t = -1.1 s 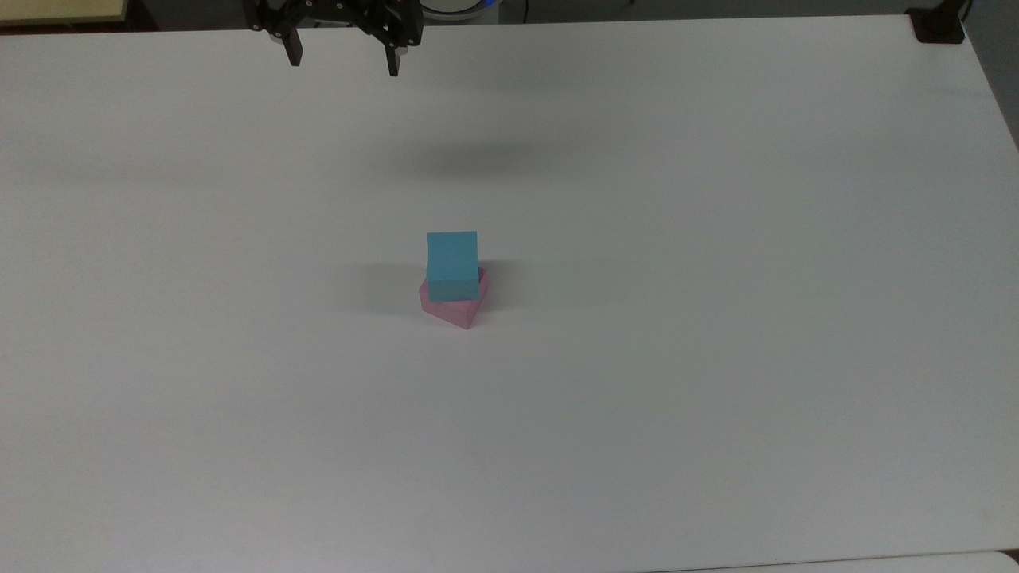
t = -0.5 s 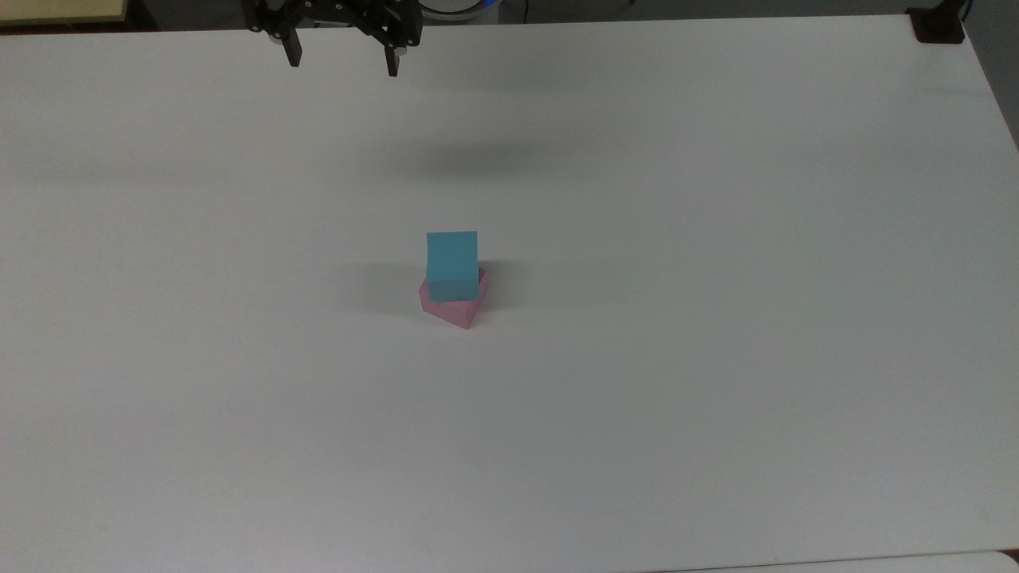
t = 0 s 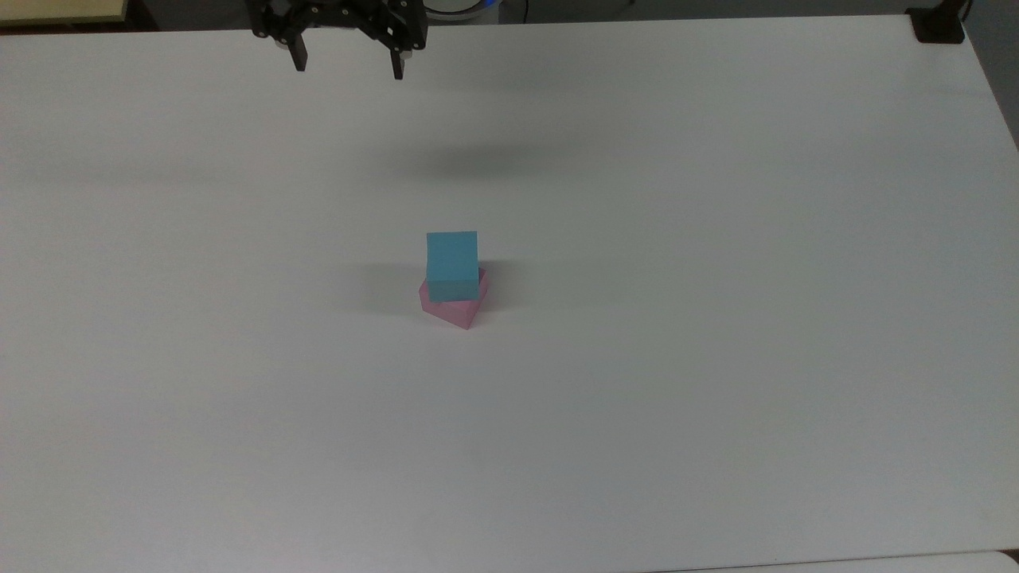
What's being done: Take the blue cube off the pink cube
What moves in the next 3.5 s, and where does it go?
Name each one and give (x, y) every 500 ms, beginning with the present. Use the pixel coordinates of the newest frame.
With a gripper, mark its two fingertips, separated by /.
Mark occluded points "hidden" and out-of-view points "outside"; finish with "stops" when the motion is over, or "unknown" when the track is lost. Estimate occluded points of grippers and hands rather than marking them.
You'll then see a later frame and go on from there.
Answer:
blue cube: (452, 266) (452, 266) (452, 266) (449, 267) (355, 261) (280, 277) (277, 286) (277, 286)
black two-finger gripper: (301, 70)/(398, 80) (393, 196)/(480, 193) (411, 249)/(491, 246) (422, 268)/(476, 267) (326, 260)/(383, 263) (248, 276)/(309, 279) (224, 271)/(311, 273) (247, 178)/(344, 186)

